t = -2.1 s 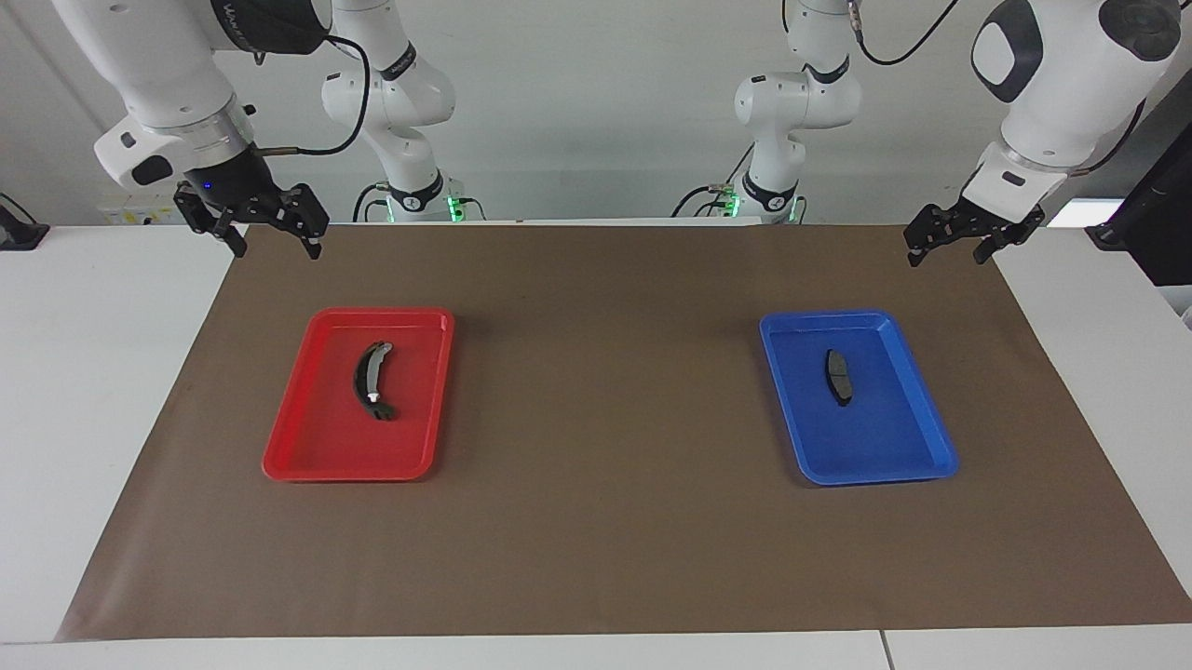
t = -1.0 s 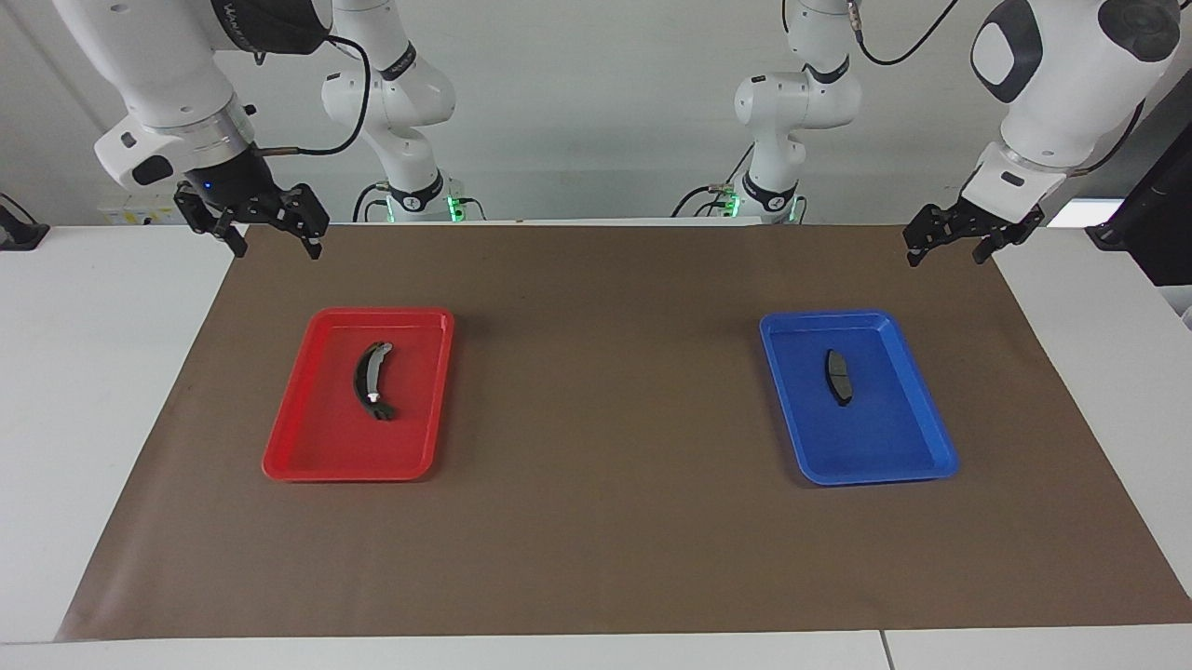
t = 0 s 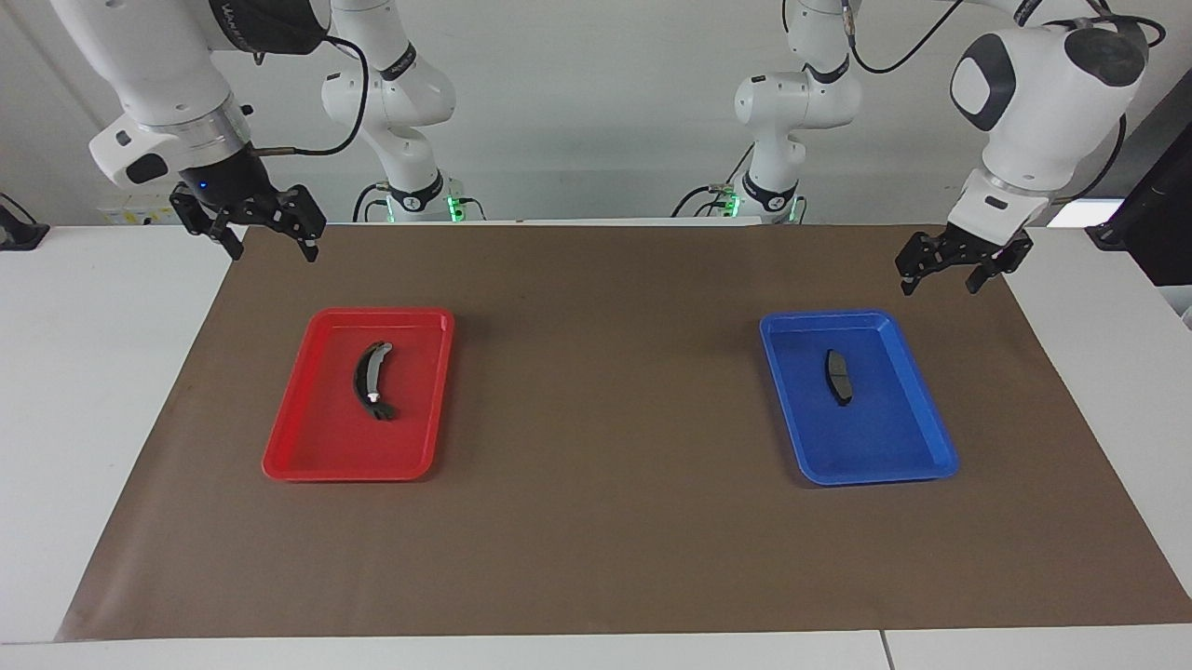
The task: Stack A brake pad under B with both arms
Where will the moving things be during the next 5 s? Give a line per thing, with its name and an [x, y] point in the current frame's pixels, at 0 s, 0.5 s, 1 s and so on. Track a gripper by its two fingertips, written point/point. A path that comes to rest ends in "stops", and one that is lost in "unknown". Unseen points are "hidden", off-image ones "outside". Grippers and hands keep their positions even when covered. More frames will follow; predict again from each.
curved brake shoe with grey strip: [372, 380] [372, 380] [372, 380] [372, 380] [372, 380] [372, 379] [368, 375] [368, 369] [458, 361] [564, 367] [620, 375]
small dark brake pad: [838, 376] [838, 376] [838, 376] [839, 376] [835, 374] [773, 367] [665, 377] [636, 384] stops
robot's left gripper: [911, 292]/[972, 289] [857, 331]/[913, 332] [828, 357]/[878, 358] [821, 378]/[856, 379] [834, 376]/[854, 376] [751, 363]/[772, 362] [643, 378]/[662, 377] [618, 387]/[651, 386] [703, 373]/[755, 369] [816, 321]/[874, 319] [866, 265]/[927, 268]
robot's right gripper: [239, 254]/[309, 256] [242, 260]/[311, 263] [292, 343]/[353, 342] [343, 387]/[396, 380] [343, 386]/[394, 380] [356, 386]/[387, 382] [358, 381]/[381, 379] [344, 369]/[370, 368] [434, 359]/[459, 360] [543, 363]/[568, 365] [600, 378]/[623, 378]

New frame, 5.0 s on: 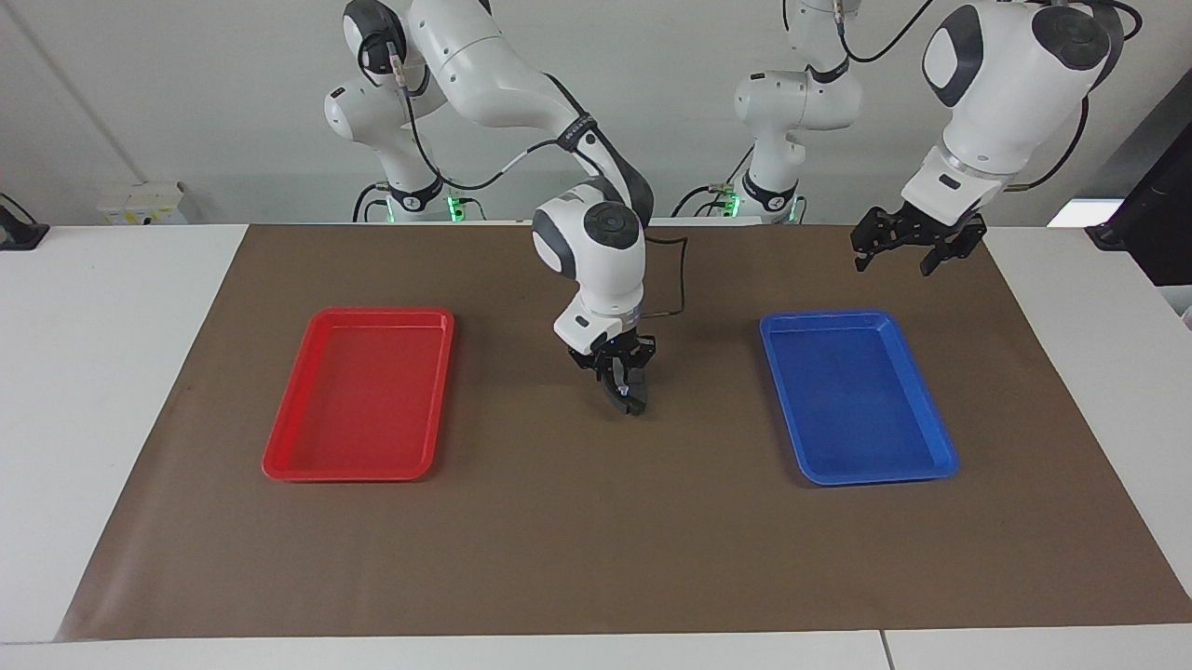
robot's left gripper: [866, 265]/[927, 267] [898, 255]/[959, 257] [898, 254]/[959, 257] [911, 252]/[972, 255] stops
robot's right gripper: [601, 378]/[624, 378] [611, 380]/[633, 380] [612, 386]/[634, 385] [602, 384]/[646, 383] [524, 384]/[580, 391] [376, 344]/[435, 358] [265, 295]/[327, 309] [255, 235]/[321, 244] [252, 233]/[320, 238] [253, 234]/[321, 238] [243, 240]/[313, 243]

